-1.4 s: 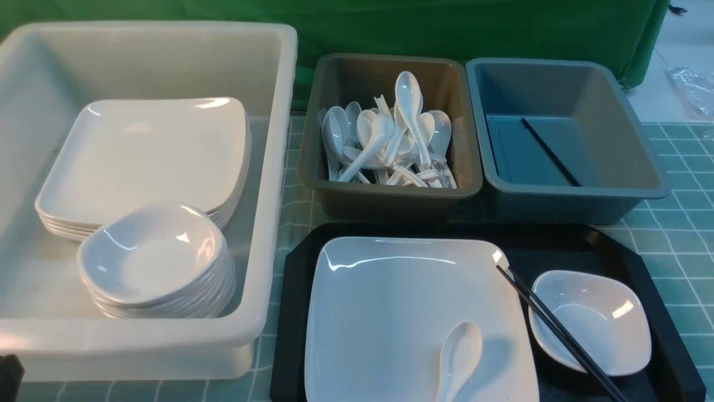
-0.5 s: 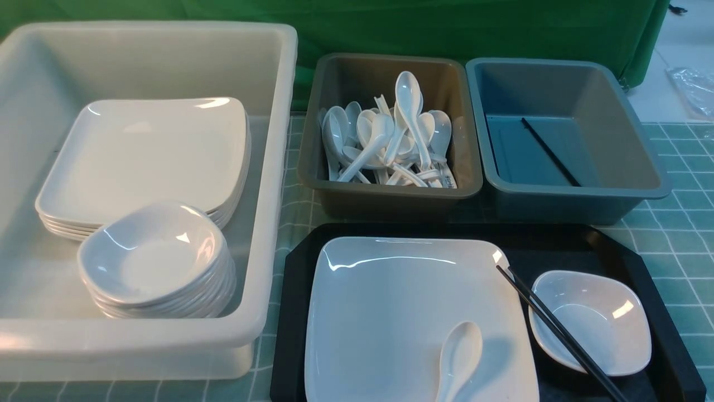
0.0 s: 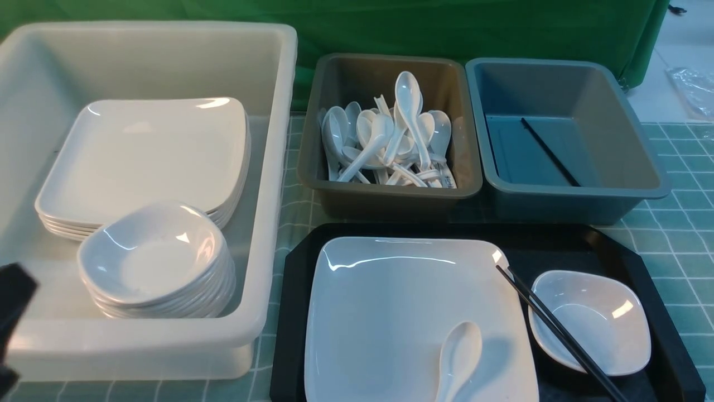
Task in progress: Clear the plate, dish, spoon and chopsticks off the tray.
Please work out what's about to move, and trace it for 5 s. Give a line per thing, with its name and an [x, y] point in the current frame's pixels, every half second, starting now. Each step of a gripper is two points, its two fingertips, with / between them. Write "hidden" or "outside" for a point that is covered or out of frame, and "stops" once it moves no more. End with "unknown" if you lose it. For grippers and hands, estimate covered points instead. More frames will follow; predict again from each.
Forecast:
black chopstick: [564, 338] [564, 338] [564, 338] [564, 338] [570, 339] [576, 339] [585, 335] [590, 287] [577, 154] [561, 108] [516, 148]
black chopstick: [572, 339] [572, 339] [572, 339] [572, 339] [580, 345] [587, 350] [605, 351] [610, 306] [576, 154] [559, 106] [533, 150]
robot's left gripper: [5, 282]/[7, 281] [177, 277]/[180, 278] [171, 244]/[174, 245] [227, 267]/[229, 269] [232, 315]/[235, 318] [214, 304]/[217, 307] [214, 301]/[216, 305] [213, 300]/[216, 304] [211, 290]/[214, 293] [209, 305]/[212, 309] [201, 298]/[204, 301]
robot's right gripper: outside outside outside outside [591, 324]/[616, 309] [551, 333]/[580, 320] [566, 336]/[581, 329] [567, 313]/[570, 311] [534, 93]/[537, 93] [553, 89]/[557, 92] [575, 4]/[598, 17]

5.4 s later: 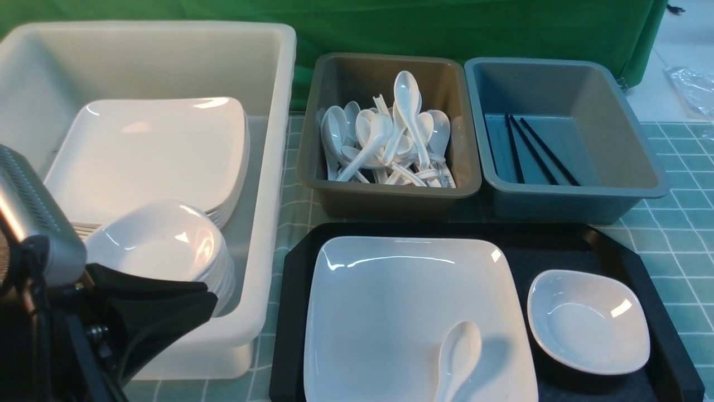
small white dish: [590, 322] [590, 322] [590, 321] [594, 291] [365, 175] [176, 188] [149, 244] stops
white soup spoon: [457, 367] [457, 367] [457, 367] [457, 367] [457, 367] [457, 367] [457, 367] [457, 367] [457, 367] [457, 367] [454, 347]
robot's left gripper: [201, 299]/[204, 303] [195, 299]/[197, 303] [200, 300]/[203, 304] [199, 307]/[202, 311] [27, 284]/[31, 287] outside outside outside [341, 395]/[343, 399] [445, 397]/outside [429, 379]/outside
robot's right gripper: outside [626, 282]/[639, 271] [559, 362]/[580, 326] [562, 344]/[569, 329] [370, 150]/[374, 144] [106, 243]/[108, 236] [157, 298]/[168, 251] [216, 164]/[228, 147] [662, 289]/[669, 282] outside outside

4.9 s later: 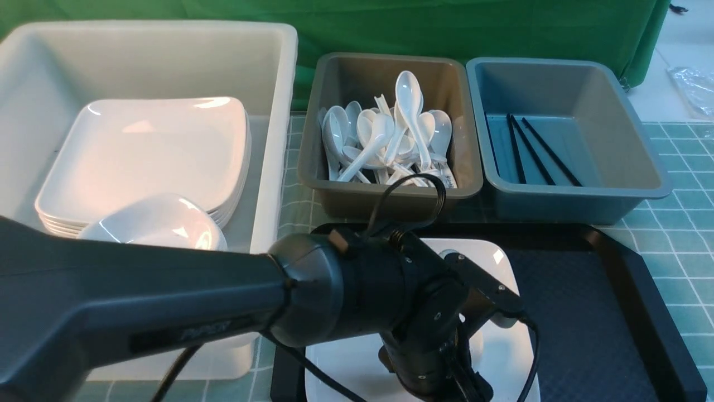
white soup spoon: [457, 367] [439, 263] [421, 159] [405, 77] [398, 81] [392, 85] stops
robot's left gripper: [426, 381]/outside [440, 384]/[452, 397] [412, 58]/[426, 64] [356, 78]/[393, 91] [332, 367]/[333, 381] [338, 361]/outside [346, 363]/outside outside [342, 392]/outside [340, 391]/outside [357, 401]/outside

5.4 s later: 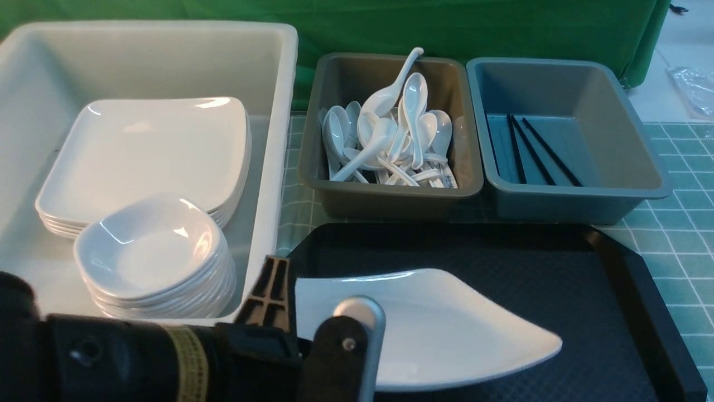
white square plate: [407, 331] [389, 118] [311, 95] [218, 119] [125, 143] [137, 154] stops
robot's left gripper: [334, 377]/[333, 381] [319, 160]/[320, 167] [109, 82]/[111, 85] [148, 144]/[149, 146] [179, 162]/[181, 164] [171, 140]/[203, 178] [173, 63]/[213, 82] [73, 173]/[74, 174] [115, 279]/[116, 280] [121, 296]/[122, 297] [121, 298]/[123, 299]

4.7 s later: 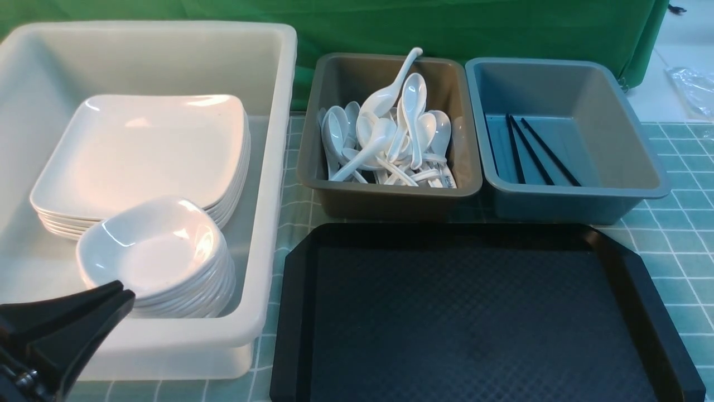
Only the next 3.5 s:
robot's left gripper: [121, 296]/[122, 297] [122, 299]/[123, 300] [122, 299]/[123, 301] [101, 283]/[103, 284] [6, 367]/[8, 367] stops

